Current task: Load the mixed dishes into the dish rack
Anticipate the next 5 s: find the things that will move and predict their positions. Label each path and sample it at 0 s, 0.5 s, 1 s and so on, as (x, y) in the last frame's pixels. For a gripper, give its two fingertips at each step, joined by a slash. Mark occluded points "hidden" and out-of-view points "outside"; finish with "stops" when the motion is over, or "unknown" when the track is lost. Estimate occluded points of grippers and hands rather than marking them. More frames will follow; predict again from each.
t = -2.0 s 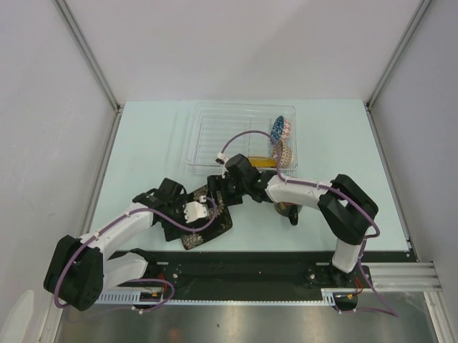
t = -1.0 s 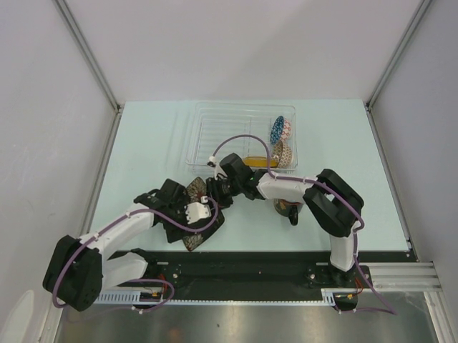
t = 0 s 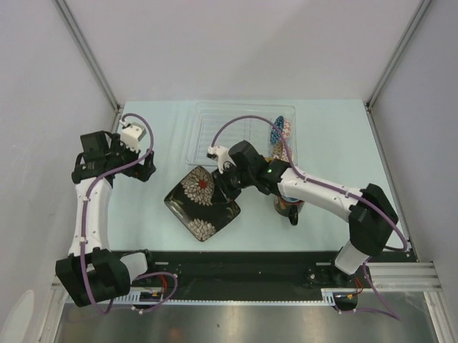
black floral square plate: (202, 204) (214, 127) (243, 105) (251, 117) (252, 118) (252, 122) (253, 120) (253, 125) stops
robot's left gripper: (134, 158)/(155, 169) (147, 155)/(166, 163) (169, 142)/(186, 149) (170, 140)/(188, 146) (171, 143)/(188, 149) (171, 145)/(188, 151) (171, 146)/(188, 152) (171, 146)/(188, 152) (170, 143)/(187, 149) stops
robot's right gripper: (212, 200)/(214, 198) (220, 102)/(222, 98) (253, 107)/(254, 104) (256, 109)/(256, 106) (258, 110)/(258, 107) (256, 115)/(256, 113) (256, 115)/(257, 112) (260, 137)/(265, 115) (259, 130)/(269, 108) (272, 150)/(297, 140) (282, 167)/(306, 171)

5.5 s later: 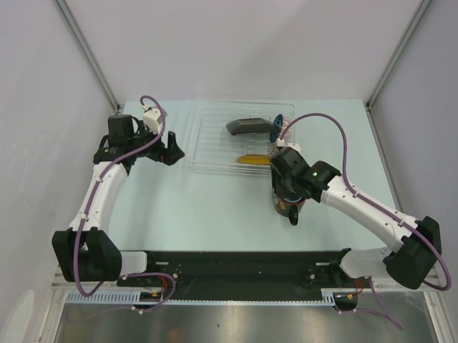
light blue cup: (291, 195) (291, 195) (291, 195) (294, 193) (295, 192) (295, 192) (296, 173) (270, 160) (226, 153) (206, 148) (197, 146)
robot's left gripper: (166, 145)/(184, 154) (166, 148)/(184, 157) (166, 150)/(184, 158) (166, 150)/(184, 159) (166, 150)/(184, 159) (165, 151)/(184, 160) (165, 151)/(184, 160) (172, 137)/(188, 143) (188, 141)/(187, 138) (198, 148)/(196, 150) (200, 150)/(199, 151)
robot's right gripper: (275, 192)/(285, 191) (282, 190)/(289, 190) (280, 192)/(288, 192) (283, 189)/(291, 189) (285, 189)/(292, 189) (285, 194)/(285, 194) (289, 187)/(289, 187) (272, 146)/(272, 146) (228, 146)/(228, 146) (211, 143)/(211, 143) (203, 138)/(203, 138)

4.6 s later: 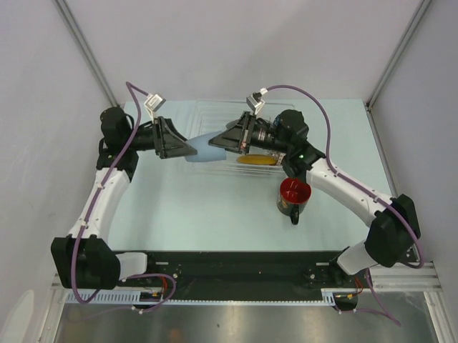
light blue cup: (205, 147) (196, 146) (193, 145) (196, 139) (203, 121) (210, 117) (212, 131) (212, 131) (212, 132) (208, 142) (203, 147)
robot's left gripper: (199, 149)/(197, 151) (200, 150)/(199, 151) (200, 153)/(200, 153) (193, 145)/(197, 146) (192, 123)/(207, 125) (199, 117)/(214, 121) (202, 131)/(216, 136) (202, 131)/(217, 136) (202, 131)/(219, 138) (200, 128)/(219, 138) (195, 129)/(214, 140)
robot's right gripper: (210, 142)/(210, 142) (202, 138)/(202, 138) (200, 141)/(200, 141) (215, 139)/(217, 147) (251, 141)/(257, 148) (254, 153)/(263, 157) (255, 161)/(264, 165) (256, 164)/(265, 168) (258, 166)/(266, 170) stops

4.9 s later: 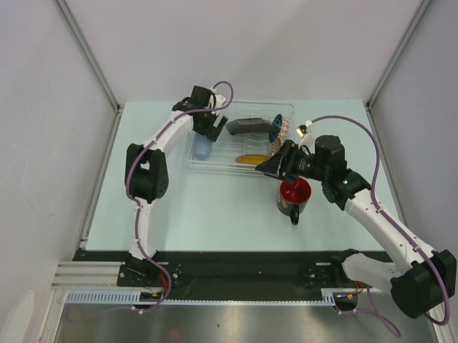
black floral square plate: (253, 126) (251, 126) (247, 127) (246, 128) (246, 128) (246, 128) (244, 130) (239, 139) stops
light blue cup: (203, 146) (203, 151) (198, 152) (198, 149) (198, 153) (196, 140) (192, 153) (196, 170) (204, 154) (208, 169) (218, 175)
clear wire dish rack: (240, 138) (239, 138) (236, 139) (234, 139) (234, 139) (234, 139) (231, 141) (230, 150) stops
yellow plate: (255, 159) (254, 159) (250, 160) (250, 161) (250, 161) (250, 161) (248, 163) (250, 172) stops
blue and pink patterned bowl: (279, 129) (277, 129) (274, 129) (274, 129) (274, 129) (274, 129) (271, 131) (267, 136) stops
brown patterned bowl: (280, 152) (278, 152) (275, 152) (275, 153) (275, 153) (275, 153) (272, 155) (273, 160) stops
robot's left gripper: (196, 128)/(214, 138) (198, 135)/(216, 145) (194, 155)/(211, 164) (195, 149)/(210, 156) (191, 157)/(207, 164) (189, 139)/(205, 145) (190, 156)/(205, 162) (192, 172)/(207, 179) (199, 150)/(210, 163) (202, 176)/(207, 190) (215, 179)/(219, 193)
robot's right gripper: (257, 167)/(265, 172) (259, 168)/(267, 172) (259, 169)/(267, 172) (256, 171)/(264, 174) (252, 168)/(261, 171) (249, 171)/(258, 174) (250, 173)/(259, 176) (251, 174)/(259, 177) (235, 168)/(241, 171) (237, 157)/(239, 158) (233, 159)/(234, 160)

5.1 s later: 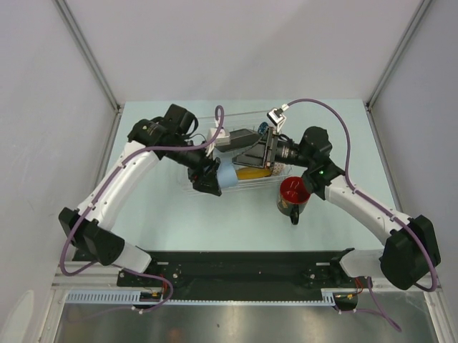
light blue cup: (220, 175) (228, 168) (230, 165) (223, 148) (215, 146) (215, 143) (215, 140) (212, 137) (209, 136) (200, 131) (183, 121)
robot's left gripper: (218, 179)/(221, 193) (227, 170)/(231, 185) (225, 168)/(231, 184) (200, 143)/(214, 163) (193, 136)/(209, 143) (199, 137)/(211, 142) (203, 138)/(212, 141) (207, 139)/(214, 141) (206, 140)/(213, 141) (192, 131)/(200, 133) (176, 124)/(191, 126)
robot's right gripper: (233, 159)/(234, 161) (228, 162)/(229, 164) (228, 160)/(228, 160) (228, 141)/(228, 141) (221, 134)/(221, 135) (222, 131)/(222, 131) (222, 129)/(222, 130) (218, 126)/(218, 126) (216, 127)/(216, 127) (225, 124)/(220, 133) (249, 119)/(244, 128)

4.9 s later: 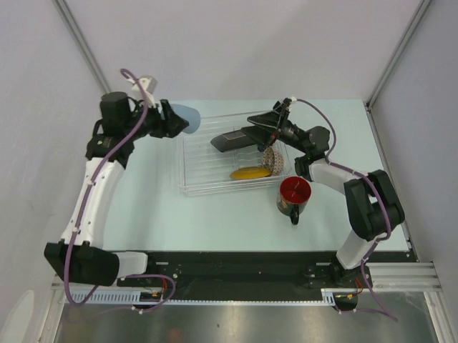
light blue cup: (182, 119) (188, 137) (192, 142) (195, 145) stops
robot's left gripper: (173, 120)/(188, 122) (178, 134)/(194, 137) (185, 141)/(200, 145) (187, 143)/(202, 146) (189, 147)/(204, 150) (187, 146)/(206, 150) (185, 142)/(206, 147) (176, 129)/(200, 135) (161, 137)/(185, 143) stops
robot's right gripper: (248, 118)/(242, 128) (262, 130)/(261, 136) (262, 142)/(266, 147) (263, 144)/(266, 149) (264, 144)/(267, 149) (263, 144)/(268, 150) (263, 148)/(268, 154) (262, 179)/(277, 180) (276, 208)/(294, 202) (277, 204)/(294, 198) (281, 201)/(288, 198)

